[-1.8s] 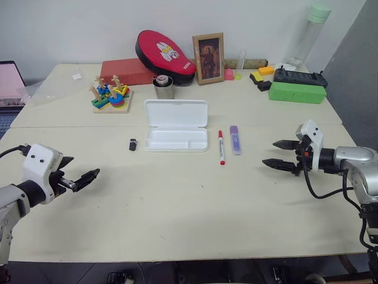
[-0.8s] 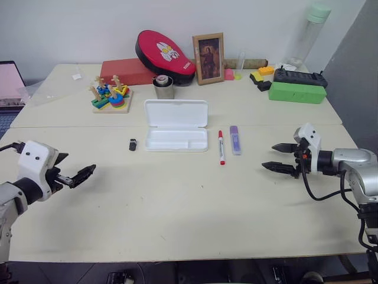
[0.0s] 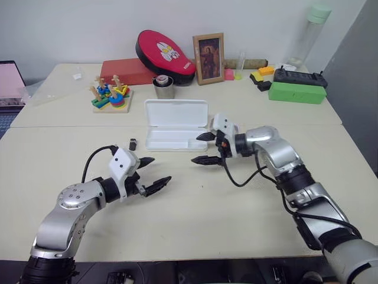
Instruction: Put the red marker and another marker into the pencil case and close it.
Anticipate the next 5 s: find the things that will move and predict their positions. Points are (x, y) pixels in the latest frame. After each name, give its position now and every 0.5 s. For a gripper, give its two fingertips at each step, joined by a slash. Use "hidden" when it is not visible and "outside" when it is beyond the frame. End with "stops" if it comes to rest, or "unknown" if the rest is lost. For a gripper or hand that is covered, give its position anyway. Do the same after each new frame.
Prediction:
white plastic pencil case: (177, 126) (177, 126) (178, 126) (173, 135) (174, 152) (175, 164) stops
red and white marker: (221, 147) (221, 147) (221, 147) (221, 147) (221, 147) (221, 147) (221, 147) (221, 147) (223, 148) (225, 151) (212, 124)
left gripper: (155, 159)/(171, 177) (158, 156)/(176, 175) (158, 154)/(176, 172) (149, 161)/(167, 180) (144, 172)/(162, 193) (145, 176)/(163, 198) (165, 168)/(181, 191) (177, 162)/(191, 186) (178, 161)/(192, 184) (179, 160)/(193, 183) (169, 150)/(187, 172)
right gripper: (196, 138)/(191, 160) (192, 145)/(189, 160) (189, 149)/(188, 155) (187, 157)/(186, 160) (189, 176)/(188, 179) (190, 183)/(190, 192) (217, 160)/(208, 174) (233, 150)/(219, 160) (229, 152)/(217, 160) (226, 153)/(219, 158) (220, 129)/(215, 134)

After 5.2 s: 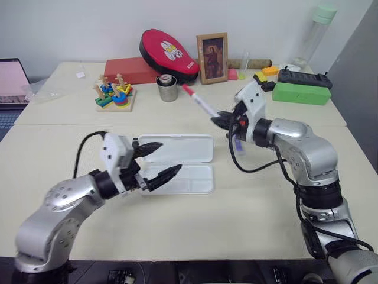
red and white marker: (202, 104) (169, 167) (174, 168) stops
flat purple marker: (236, 140) (236, 140) (236, 140) (236, 140) (236, 140) (236, 140) (234, 132) (224, 114) (184, 161) (170, 181) (169, 185)
left gripper: (163, 143)/(182, 165) (126, 176)/(149, 193) (128, 173)/(150, 191) (136, 167)/(158, 186) (178, 144)/(197, 167) (193, 131)/(212, 153) (189, 129)/(209, 151) (162, 131)/(184, 150) (126, 167)/(150, 185) (113, 179)/(138, 198) (115, 177)/(140, 195)
right gripper: (217, 113)/(211, 119) (186, 164)/(185, 172) (189, 164)/(188, 172) (185, 153)/(185, 178) (238, 126)/(223, 142) (243, 140)/(228, 148) (240, 137)/(233, 142) (232, 119)/(225, 125) (194, 159)/(191, 168) (179, 174)/(178, 186) (177, 173)/(174, 193)

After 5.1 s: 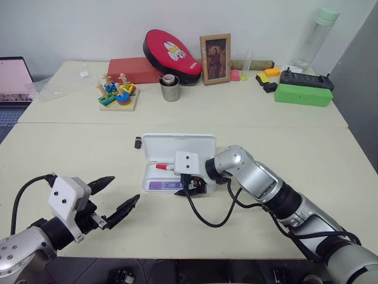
small black eraser: (133, 144) (133, 144) (133, 144) (133, 144) (133, 144) (136, 132) (166, 74) (204, 162) (203, 178) (203, 184) (201, 185)
left gripper: (115, 177)/(140, 195) (86, 153)/(115, 159) (110, 154)/(135, 158) (125, 145)/(142, 150) (128, 143)/(138, 145) (132, 134)/(138, 134) (161, 76)/(167, 78) (199, 159)/(202, 164) (199, 175)/(202, 180) (194, 177)/(198, 182) (171, 156)/(183, 166)
right gripper: (176, 172)/(174, 194) (165, 130)/(159, 162) (175, 98)/(162, 123) (180, 94)/(165, 119) (180, 93)/(166, 118) (185, 92)/(173, 118) (214, 85)/(209, 115) (232, 108)/(225, 136) (228, 128)/(220, 155) (225, 128)/(217, 154) (214, 116)/(204, 137)

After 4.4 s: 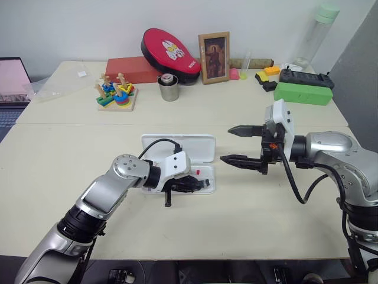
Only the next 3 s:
white plastic pencil case: (175, 164) (175, 164) (175, 164) (175, 164) (175, 170) (174, 179) (174, 179)
left gripper: (199, 181)/(201, 186) (176, 160)/(186, 169) (152, 139)/(171, 152) (126, 132)/(151, 146) (120, 136)/(146, 150) (123, 141)/(148, 157) (126, 147)/(149, 163)
right gripper: (227, 131)/(220, 157) (216, 118)/(207, 141) (206, 106)/(194, 124) (193, 112)/(185, 123) (186, 138)/(184, 141) (185, 164)/(185, 166) (187, 172)/(186, 175)

